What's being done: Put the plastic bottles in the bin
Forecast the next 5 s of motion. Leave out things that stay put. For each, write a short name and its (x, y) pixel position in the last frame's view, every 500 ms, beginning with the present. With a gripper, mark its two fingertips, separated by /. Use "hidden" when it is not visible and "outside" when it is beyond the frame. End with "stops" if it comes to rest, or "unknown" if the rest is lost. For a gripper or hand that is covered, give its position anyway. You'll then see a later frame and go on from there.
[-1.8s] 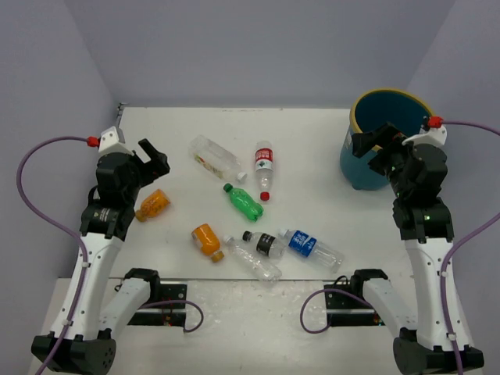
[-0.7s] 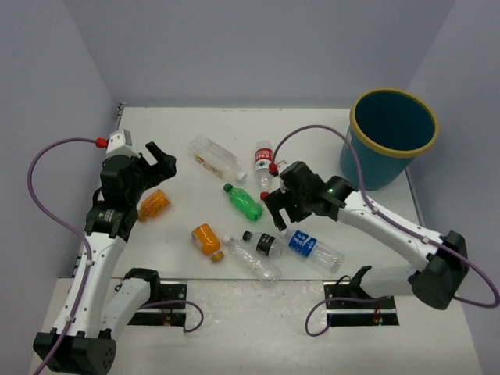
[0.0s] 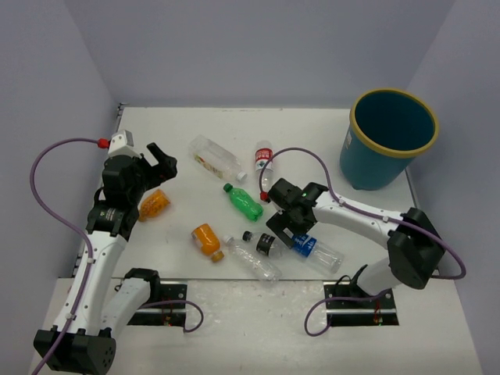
blue-label clear bottle: (312, 249) (317, 243) (331, 177) hidden hidden hidden hidden hidden hidden hidden hidden
red-label clear bottle: (264, 169) (264, 169) (264, 169) (264, 169) (264, 169) (264, 169) (264, 169) (264, 169) (264, 168) (311, 116) hidden
robot's left gripper: (149, 170)/(174, 159) (145, 170)/(171, 158) (145, 171)/(171, 159) (159, 178)/(183, 167) (159, 188)/(183, 177) (162, 196)/(186, 185) (160, 200)/(184, 188) (158, 203)/(182, 191) (152, 202)/(177, 189) stops
robot's right gripper: (291, 244)/(310, 224) (298, 244)/(309, 233) (295, 183)/(312, 176) (403, 61)/(426, 72) (400, 66)/(431, 84) (357, 86)/(391, 92) (266, 149)/(292, 149) (257, 165)/(276, 168) (261, 168)/(270, 169) (275, 144)/(285, 145) (391, 77)/(404, 83)

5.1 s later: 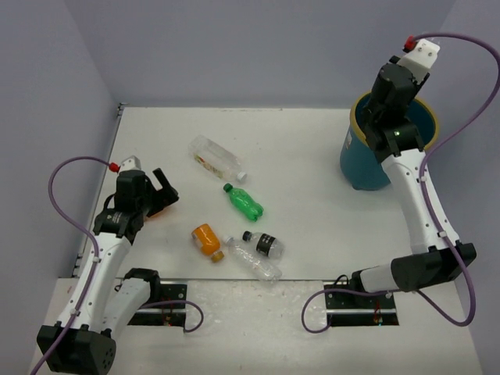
small black-label bottle: (264, 244) (264, 244) (264, 244) (264, 244) (265, 239) (265, 235) (265, 225) (303, 162) (378, 99) hidden hidden
robot's left gripper: (151, 205)/(175, 192) (149, 205)/(174, 192) (152, 206)/(176, 192) (166, 220)/(190, 207) (175, 225)/(200, 214) (173, 223)/(198, 212) (172, 222)/(197, 212) (172, 222)/(197, 212) (171, 217)/(196, 207) stops
robot's right gripper: (398, 78)/(411, 84) (387, 87)/(418, 100) (345, 119)/(377, 123) (312, 173)/(339, 173) (264, 241)/(284, 230) (264, 248)/(284, 239) (267, 241)/(279, 235) (280, 205)/(294, 200) (374, 105)/(391, 114) (372, 107)/(399, 124) (324, 130)/(353, 131)

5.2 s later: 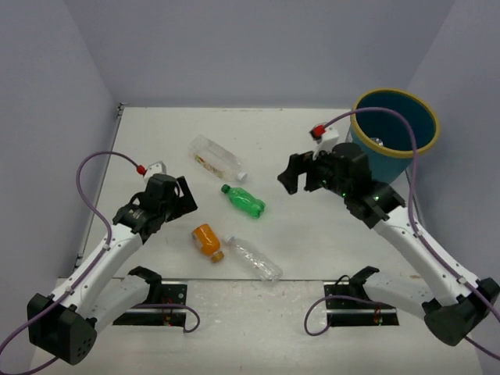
unlabelled clear bottle: (253, 259) (253, 259) (259, 255) (266, 231) (345, 131) (395, 105) (387, 131) (389, 139) stops
robot's right gripper: (279, 177)/(304, 168) (247, 257)/(265, 238) (249, 264)/(263, 252) (255, 242)/(267, 233) (320, 136)/(336, 136) (393, 88)/(410, 95) (388, 87)/(420, 101) (356, 91)/(389, 95) (278, 146)/(304, 138) (244, 196)/(266, 184) (238, 210)/(255, 199)

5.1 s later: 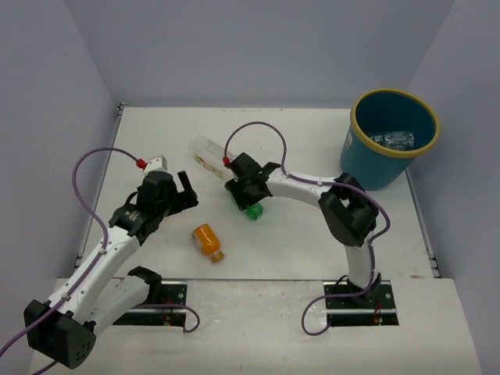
green bottle: (245, 201) (269, 181) (327, 123) (398, 89) hidden hidden hidden hidden hidden hidden hidden
large square clear bottle: (216, 159) (217, 159) (217, 159) (217, 159) (217, 159) (217, 159) (217, 159) (217, 158) (217, 157) (217, 152) (245, 115)
robot's right gripper: (241, 207)/(253, 200) (258, 195)/(270, 188) (331, 121)/(347, 121) (392, 95)/(410, 103) (383, 92)/(414, 106) (362, 99)/(395, 106) (266, 149)/(289, 132) (236, 178)/(252, 162) (233, 184)/(247, 172) (236, 179)/(243, 173) (248, 137)/(258, 131)

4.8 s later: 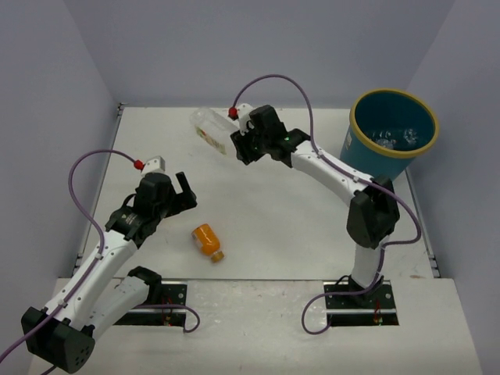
large square clear bottle: (218, 134) (301, 82) (404, 86) (399, 105) (384, 121) stops
smooth orange bottle: (207, 241) (207, 241) (207, 241) (207, 241) (207, 241) (207, 241) (207, 241) (205, 244) (219, 220) (308, 143) (358, 118)
robot's left gripper: (168, 204)/(194, 195) (167, 204)/(194, 195) (167, 204)/(194, 195) (166, 204)/(192, 195) (166, 204)/(192, 195) (166, 204)/(192, 195) (166, 205)/(193, 196) (167, 206)/(193, 196) (167, 206)/(193, 196) (167, 204)/(194, 194) (166, 187)/(193, 177)
robot's right gripper: (239, 157)/(247, 150) (304, 112)/(317, 111) (383, 120)/(396, 126) (380, 121)/(407, 135) (363, 122)/(393, 132) (290, 154)/(317, 149) (215, 246)/(234, 228) (203, 263)/(221, 247) (215, 252)/(224, 245) (289, 159)/(300, 159) (368, 109)/(381, 115)

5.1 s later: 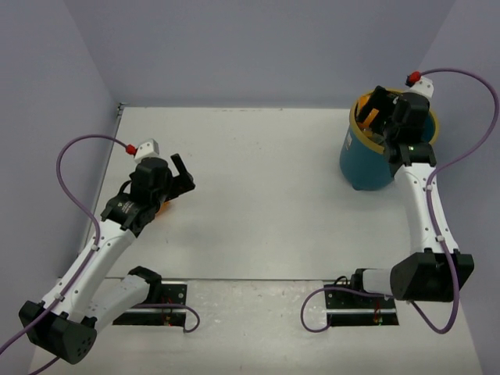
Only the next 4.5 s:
smooth orange bottle: (369, 114) (368, 128) (368, 129) hidden hidden (368, 129) stops
textured orange bottle: (153, 205) (153, 205) (153, 205) (153, 205) (155, 206) (162, 208) (206, 196) (251, 193) stops
robot's left gripper: (164, 188)/(191, 177) (161, 192)/(187, 178) (144, 214)/(160, 191) (140, 221)/(149, 195) (147, 224)/(153, 198) (152, 219)/(157, 202) (240, 181)/(253, 183) (253, 189)/(261, 199) (251, 186)/(259, 197) (247, 187)/(255, 198)
robot's right gripper: (363, 109)/(390, 121) (362, 107)/(391, 118) (344, 115)/(371, 121) (321, 123)/(348, 124) (319, 125)/(347, 125) (318, 140)/(345, 139) (280, 179)/(296, 172) (265, 180)/(277, 176) (247, 186)/(256, 182) (246, 180)/(251, 177)

